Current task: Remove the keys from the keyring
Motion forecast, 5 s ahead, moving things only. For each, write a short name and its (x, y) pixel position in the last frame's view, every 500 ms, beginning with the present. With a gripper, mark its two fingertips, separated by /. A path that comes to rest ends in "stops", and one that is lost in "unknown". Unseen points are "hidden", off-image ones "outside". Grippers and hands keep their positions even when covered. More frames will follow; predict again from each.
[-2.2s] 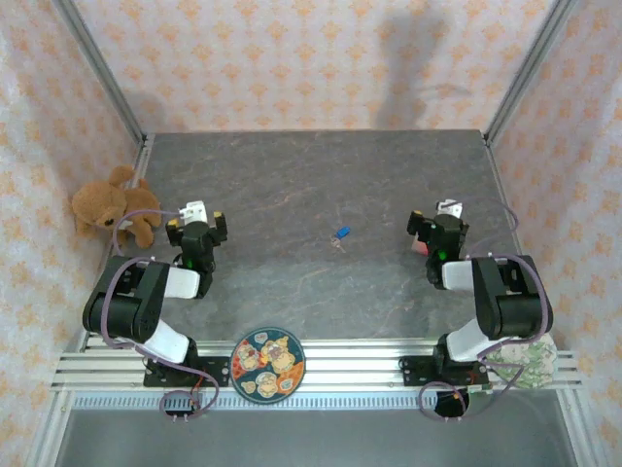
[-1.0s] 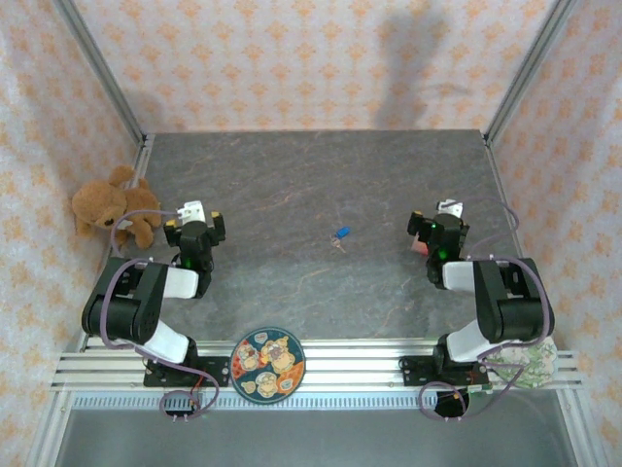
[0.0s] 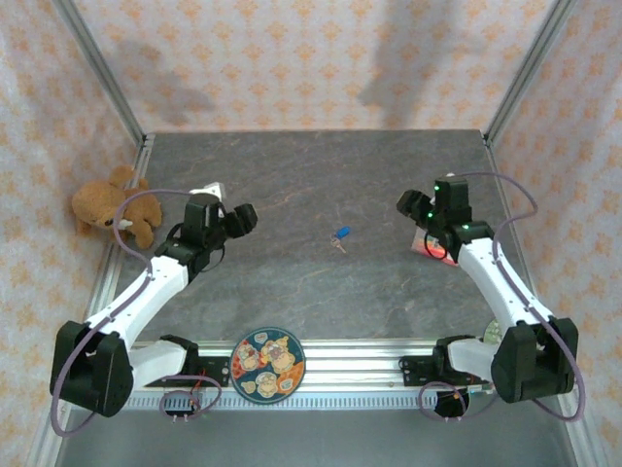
keyring with keys and blue tag: (339, 238) (339, 238) (339, 238) (339, 239) (340, 241) (341, 239) (338, 223) (318, 201) (312, 200) (306, 197) (304, 196)
robot's left gripper: (228, 217)/(250, 210) (247, 243)/(268, 237) (245, 251)/(265, 245) (241, 254)/(262, 247) (240, 257)/(261, 250) (240, 258)/(261, 251) (244, 245)/(266, 238) (266, 205)/(289, 206) (279, 195)/(299, 211) (302, 197)/(312, 213) (308, 196)/(313, 207)
robot's right gripper: (406, 202)/(426, 215) (360, 229)/(380, 236) (329, 228)/(349, 232) (331, 233)/(347, 235) (338, 235)/(345, 236) (345, 236)/(345, 236) (336, 211)/(336, 211) (318, 190)/(319, 190) (310, 192)/(310, 192) (304, 188)/(304, 188) (302, 185)/(302, 185)

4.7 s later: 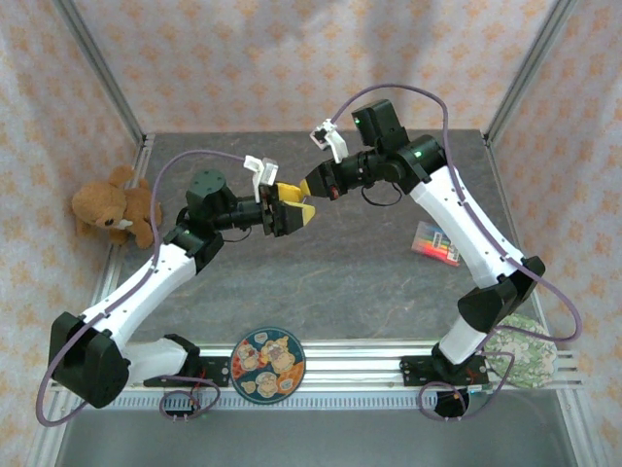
keyring with keys and blue tag: (304, 197) (303, 196) (302, 196) (299, 197) (296, 191) (301, 191) (307, 190) (314, 187) (318, 184) (319, 180) (320, 176)
robot's left gripper: (306, 194)/(314, 209) (309, 199)/(313, 207) (305, 207)/(307, 211) (301, 211)/(301, 211) (296, 202)/(296, 202) (300, 204)/(300, 204) (305, 202)/(306, 202) (313, 198)/(313, 198) (317, 196)/(317, 196) (318, 189)/(318, 189) (319, 187)/(319, 187)
robot's right gripper: (303, 188)/(303, 188) (302, 183)/(302, 183) (302, 183)/(302, 183) (302, 184)/(302, 184) (316, 183)/(324, 182) (335, 182)/(348, 183) (349, 190)/(366, 192) (339, 182)/(346, 176) (321, 193)/(324, 182) (319, 193)/(321, 181) (318, 194)/(317, 184)

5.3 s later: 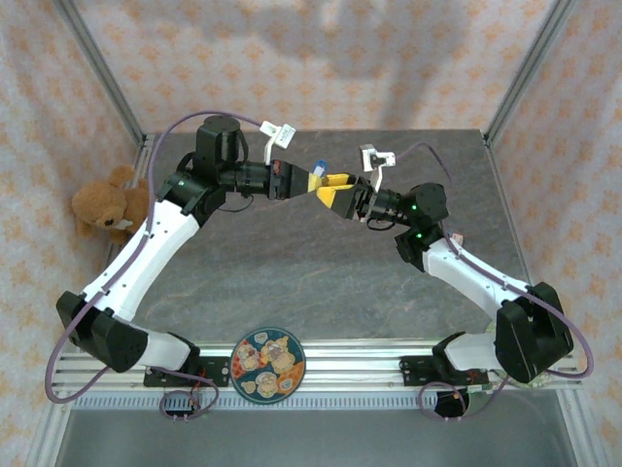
keyring with keys and blue tag: (320, 172) (317, 174) (315, 174) (311, 179) (315, 187) (318, 200) (316, 211) (315, 217) stops
robot's left gripper: (320, 182)/(320, 182) (316, 181)/(316, 181) (313, 185)/(313, 185) (306, 190)/(306, 190) (298, 206)/(302, 208) (285, 208)/(295, 215) (284, 220)/(296, 229) (291, 218)/(303, 232) (298, 217)/(309, 231) (306, 217)/(312, 225) (309, 220)/(309, 220)
robot's right gripper: (319, 192)/(317, 184) (317, 187)/(317, 186) (319, 186)/(319, 186) (321, 181)/(321, 181) (323, 191)/(323, 191) (320, 205)/(320, 205) (323, 211)/(323, 211) (319, 218)/(319, 218) stops

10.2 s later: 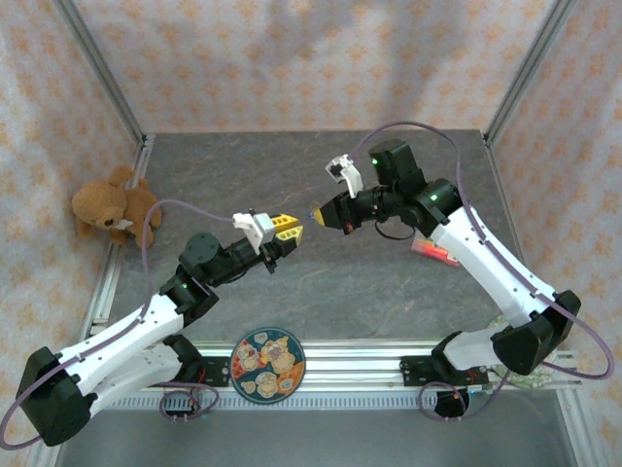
robot's left gripper: (298, 220)/(302, 227) (300, 218)/(309, 230) (300, 209)/(313, 227) (307, 201)/(320, 221) (308, 201)/(317, 215) (307, 202)/(313, 211) (305, 200)/(314, 212) (308, 204)/(311, 208) (306, 205)/(306, 205) (313, 212)/(313, 212) (317, 216)/(317, 216)

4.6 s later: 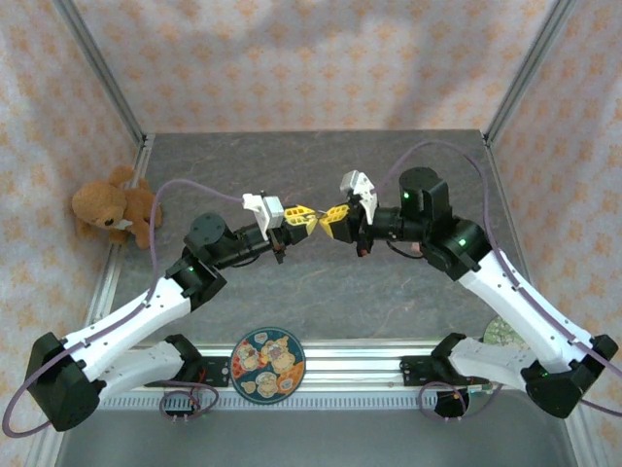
robot's left gripper: (314, 213)/(315, 213) (317, 215)/(317, 215) (319, 211)/(319, 212) (318, 213)/(318, 214) (316, 215)/(316, 216) (315, 222)/(315, 222) (312, 224)/(313, 224) (310, 224)/(310, 224) (307, 223)/(307, 224) (303, 219)/(303, 219) (300, 217)/(300, 218)
robot's right gripper: (323, 221)/(323, 221) (326, 222)/(326, 222) (327, 220)/(327, 220) (324, 222)/(324, 222) (321, 224)/(321, 224) (318, 231)/(318, 231) (314, 232)/(314, 231) (310, 231)/(310, 231) (304, 229)/(304, 229) (298, 226)/(298, 226) (295, 224)/(295, 224)

